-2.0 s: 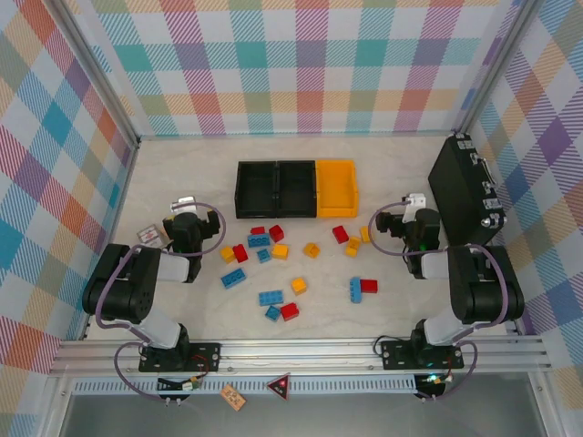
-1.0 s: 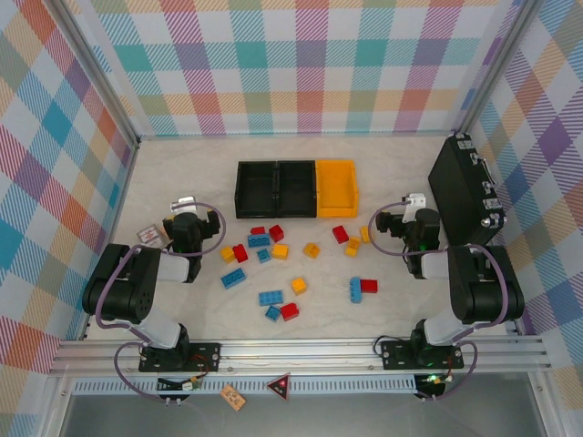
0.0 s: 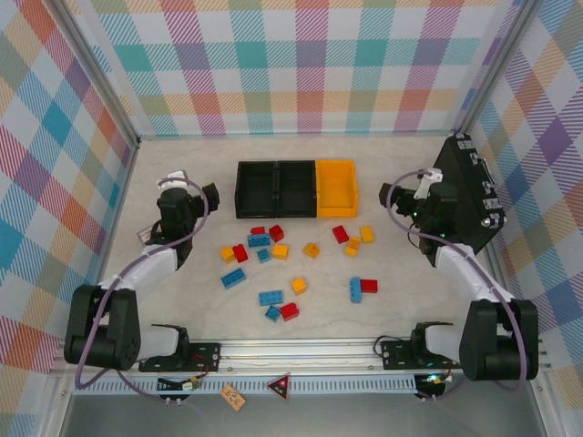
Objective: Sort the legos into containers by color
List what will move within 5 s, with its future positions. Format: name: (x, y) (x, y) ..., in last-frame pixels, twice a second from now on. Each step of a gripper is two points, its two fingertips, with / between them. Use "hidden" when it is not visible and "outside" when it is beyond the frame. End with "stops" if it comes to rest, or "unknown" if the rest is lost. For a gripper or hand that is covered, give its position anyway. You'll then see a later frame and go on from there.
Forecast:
small yellow lego brick: (366, 234) (366, 234) (366, 234) (368, 234) (370, 227) hidden (334, 199) hidden hidden hidden (339, 200)
robot's left gripper: (176, 195)/(207, 186) (224, 213)/(243, 205) (261, 237)/(281, 234) (265, 241)/(285, 239) (267, 235)/(287, 232) (269, 223)/(289, 217) (263, 225)/(284, 219) (261, 228)/(282, 222) (255, 233)/(276, 227) (255, 238)/(275, 233) (257, 244)/(277, 239)
robot's right gripper: (388, 186)/(417, 191) (379, 205)/(394, 212) (361, 228)/(378, 232) (361, 230)/(370, 231) (363, 211)/(371, 212) (337, 191)/(345, 192) (330, 196)/(338, 197) (329, 194)/(343, 196) (334, 187)/(348, 190) (334, 215)/(349, 216) (330, 229)/(346, 227)

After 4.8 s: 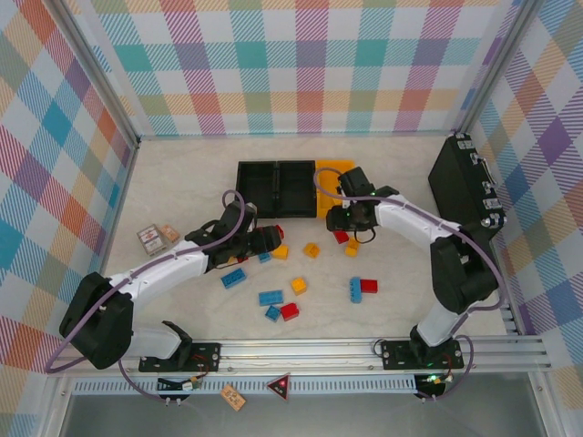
red lego brick: (340, 234) (341, 235) (335, 231) (326, 219) (303, 203) (299, 201) stops
robot's left gripper: (256, 244)/(276, 239) (256, 245)/(276, 240) (255, 247)/(275, 242) (252, 242)/(272, 236) (239, 234)/(257, 224) (236, 231)/(252, 219) (235, 235)/(252, 224) (231, 244)/(248, 232) (225, 261)/(245, 252) (225, 273)/(249, 268) (235, 281)/(256, 279)
robot's right gripper: (332, 225)/(347, 225) (331, 233)/(345, 231) (330, 235)/(339, 234) (319, 217)/(328, 216) (298, 200)/(307, 199) (291, 199)/(299, 198) (288, 199)/(302, 197) (291, 189)/(305, 187) (297, 217)/(311, 214) (300, 236)/(313, 233) (303, 258)/(315, 255)

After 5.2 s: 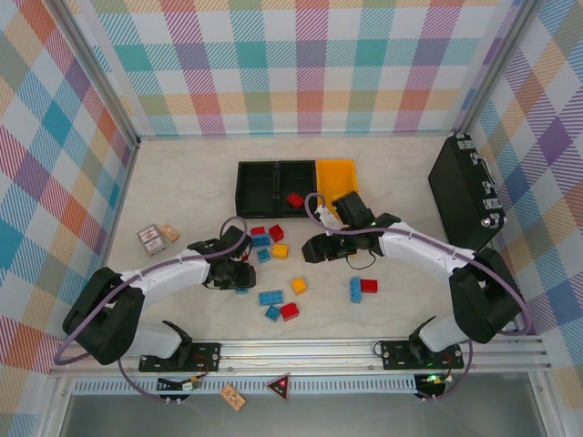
long blue lego brick: (241, 282) (244, 275) hidden (259, 206) (258, 202) (257, 198) hidden hidden hidden hidden hidden
robot's left gripper: (237, 283)/(250, 282) (241, 275)/(249, 274) (254, 233)/(262, 232) (257, 207)/(265, 205) (254, 203)/(262, 201) (252, 200)/(264, 197) (250, 198)/(266, 195) (258, 205)/(275, 201) (277, 231)/(293, 228) (283, 235)/(299, 233) (283, 239)/(299, 236)
robot's right gripper: (303, 257)/(315, 255) (302, 257)/(313, 255) (298, 246)/(310, 244) (296, 232)/(309, 231) (296, 232)/(309, 232) (296, 231)/(309, 232) (300, 232)/(314, 232) (324, 226)/(341, 228) (341, 237)/(360, 241) (346, 248)/(358, 251) (347, 240)/(356, 242)

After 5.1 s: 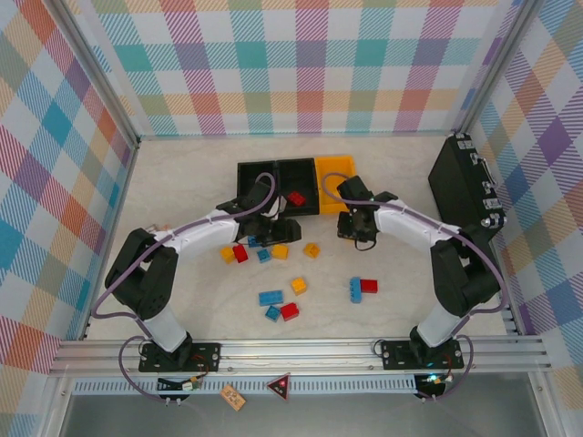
robot's left gripper: (282, 240)/(298, 237) (280, 236)/(296, 232) (280, 235)/(295, 231) (279, 235)/(295, 231) (279, 235)/(295, 231) (279, 235)/(295, 232) (278, 235)/(294, 231) (265, 250)/(281, 246) (255, 264)/(272, 259) stops
robot's right gripper: (345, 234)/(354, 235) (333, 199)/(342, 200) (332, 186)/(341, 188) (330, 184)/(342, 185) (330, 197)/(343, 199) (328, 202)/(341, 204) (329, 194)/(344, 196) (318, 225)/(332, 224) (305, 244)/(318, 240) (302, 254)/(314, 248) (307, 253)/(315, 249)

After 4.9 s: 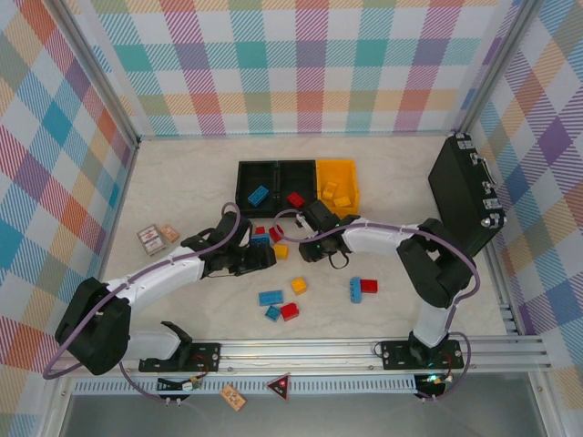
robot's left gripper: (255, 265)/(272, 260) (263, 254)/(279, 249) (278, 238)/(294, 234) (281, 239)/(297, 234) (281, 239)/(296, 234) (276, 239)/(292, 234) (256, 245)/(274, 240) (266, 233)/(285, 229) (270, 233)/(288, 229) (277, 232)/(289, 231) (277, 229)/(286, 228)
robot's right gripper: (306, 253)/(313, 249) (312, 228)/(320, 225) (331, 194)/(340, 194) (333, 187)/(342, 187) (336, 189)/(347, 188) (335, 187)/(348, 186) (332, 203)/(346, 204) (334, 228)/(348, 230) (337, 232)/(351, 234) (339, 234)/(352, 237) (332, 232)/(345, 235)

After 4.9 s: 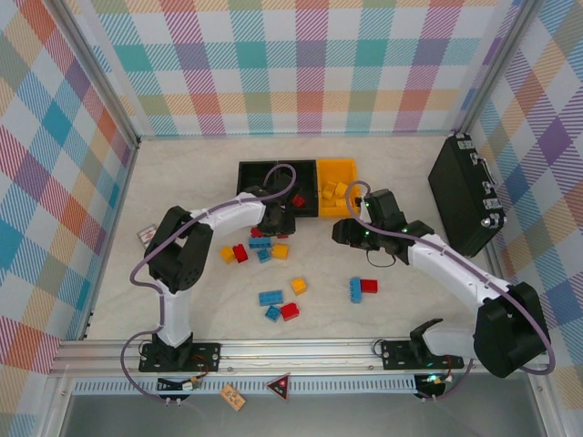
red lego brick: (282, 231) hidden hidden hidden hidden hidden (293, 185) stops
robot's left gripper: (278, 231)/(287, 230) (285, 203)/(294, 202) (291, 186)/(299, 185) (294, 181)/(303, 180) (293, 183)/(306, 181) (285, 188)/(300, 186) (259, 218)/(276, 215) (227, 240)/(246, 233) (215, 256)/(234, 245) (214, 255)/(231, 244) (219, 254)/(227, 248)
robot's right gripper: (335, 233)/(348, 236) (330, 230)/(342, 232) (330, 228)/(342, 230) (331, 227)/(344, 230) (332, 226)/(345, 228) (332, 225)/(346, 227) (322, 233)/(335, 234) (305, 238)/(318, 236) (302, 239)/(315, 238) stops

